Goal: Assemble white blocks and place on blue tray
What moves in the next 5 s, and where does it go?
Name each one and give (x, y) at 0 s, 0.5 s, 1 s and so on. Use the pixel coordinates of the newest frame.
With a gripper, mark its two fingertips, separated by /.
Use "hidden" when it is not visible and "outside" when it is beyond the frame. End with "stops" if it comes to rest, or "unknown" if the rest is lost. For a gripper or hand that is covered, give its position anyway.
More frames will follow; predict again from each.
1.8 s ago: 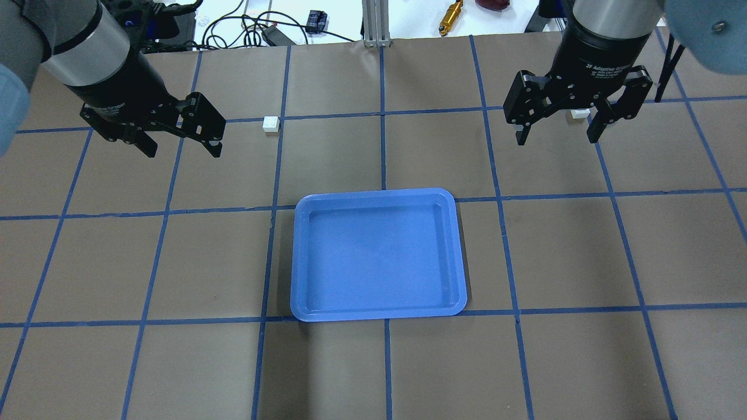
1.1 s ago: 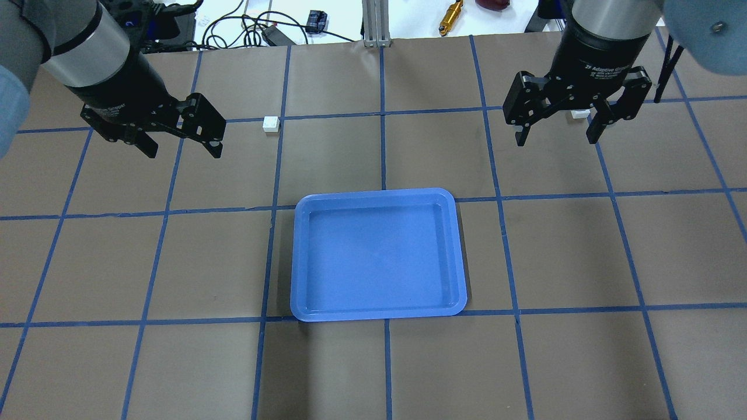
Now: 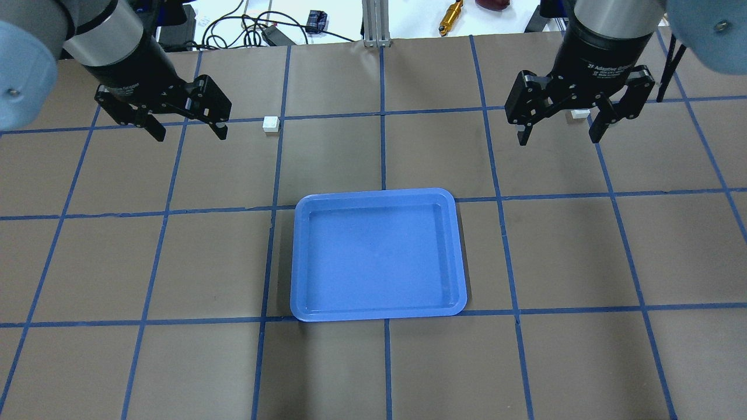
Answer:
white block: (271, 125) (271, 125) (271, 125) (271, 125) (271, 125) (271, 125) (268, 122) (265, 116) (263, 125) (269, 149) (288, 173)
robot's left gripper: (167, 137)/(224, 135) (201, 105)/(248, 102) (231, 108)/(270, 106) (246, 119)/(281, 119) (251, 126)/(285, 126) (253, 125)/(283, 125) (263, 124)/(276, 124) (261, 113)/(274, 114) (256, 126)/(271, 126) (268, 152)/(285, 152) (279, 175)/(296, 175)
robot's right gripper: (523, 142)/(589, 140) (528, 140)/(595, 136) (525, 139)/(591, 136) (525, 138)/(591, 135) (536, 140)/(598, 129) (574, 138)/(623, 116) (597, 126)/(632, 97) (604, 126)/(625, 92) (629, 119)/(636, 81) (636, 122)/(630, 85) (626, 122)/(621, 87)

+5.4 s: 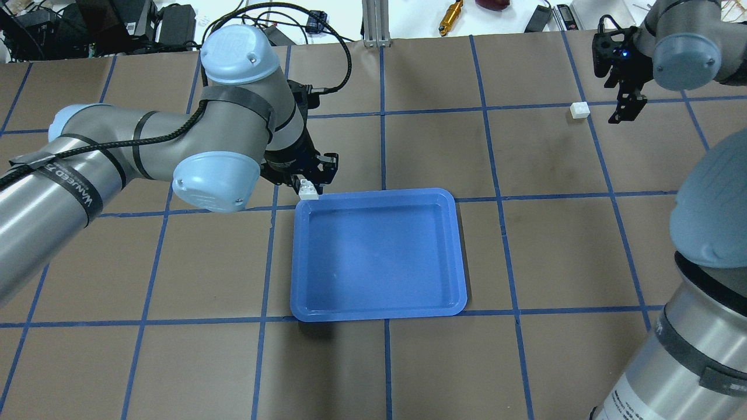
white block: (308, 189) (333, 217) (346, 234) (355, 244) (362, 254) (362, 259) (359, 259) (360, 257) stops
white block: (579, 111) (579, 111) (579, 111) (579, 111) (579, 111) (581, 113) (578, 111) (561, 112) (544, 118) (537, 129) (529, 143)
robot's left gripper: (302, 191)/(320, 191) (327, 218)/(344, 218) (340, 236)/(357, 235) (351, 245)/(368, 244) (356, 254)/(372, 253) (355, 259)/(371, 258) (350, 258)/(366, 258) (352, 257)/(368, 256) (348, 257)/(372, 256) (336, 250)/(379, 250) (328, 241)/(371, 243)
robot's right gripper: (613, 121)/(609, 88) (605, 123)/(601, 91) (595, 120)/(592, 88) (586, 125)/(582, 94) (585, 127)/(581, 99) (587, 120)/(586, 108) (586, 118)/(584, 106) (567, 120)/(564, 108) (549, 127)/(547, 116) (545, 137)/(543, 125) (536, 153)/(534, 140)

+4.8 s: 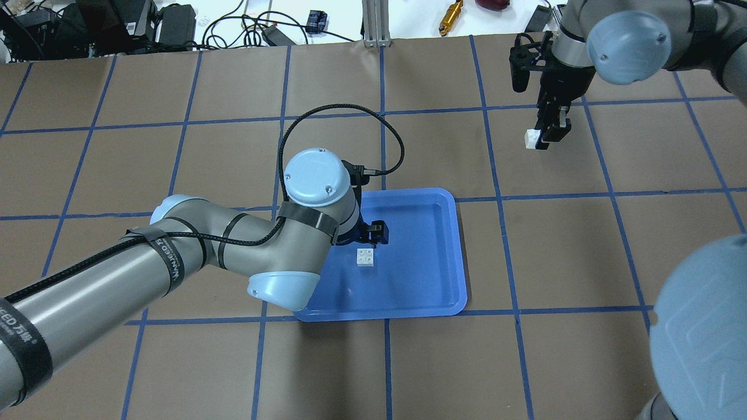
white block: (533, 139) (519, 151) (496, 168) (465, 190) (436, 208) (416, 220) (403, 229) (398, 235) (394, 243) (390, 248) (385, 253)
robot's left gripper: (331, 243)/(374, 244) (318, 241)/(360, 244) (311, 241)/(351, 241) (302, 236)/(342, 233) (295, 232)/(334, 228) (294, 232)/(332, 228) (295, 234)/(333, 229) (288, 233)/(326, 227) stops
robot's right gripper: (540, 148)/(538, 136) (526, 161)/(525, 147) (503, 179)/(502, 165) (467, 204)/(467, 189) (442, 219)/(443, 203) (421, 230)/(422, 214) (408, 239)/(409, 224) (403, 245)/(404, 230) (399, 253)/(400, 238) (396, 256)/(397, 241) (389, 261)/(390, 246)

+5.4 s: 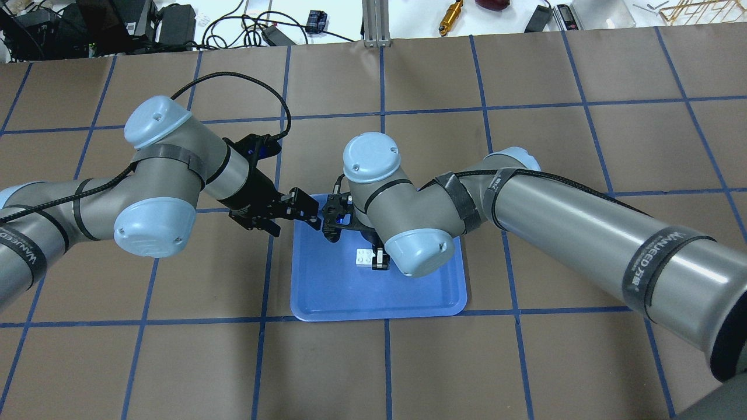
robot's left gripper: (282, 233)/(319, 227) (277, 235)/(314, 229) (276, 236)/(313, 230) (275, 236)/(312, 230) (273, 229)/(310, 223) (224, 185)/(270, 181) (165, 148)/(220, 150) (157, 131)/(214, 135) stops
robot's right gripper: (385, 265)/(386, 250) (385, 266)/(386, 251) (385, 266)/(387, 251) (384, 270)/(387, 245) (387, 264)/(390, 237) (411, 245)/(418, 210) (437, 208)/(470, 178) (471, 170)/(523, 161) (509, 163)/(570, 164) (519, 165)/(584, 171) (520, 166)/(585, 171)

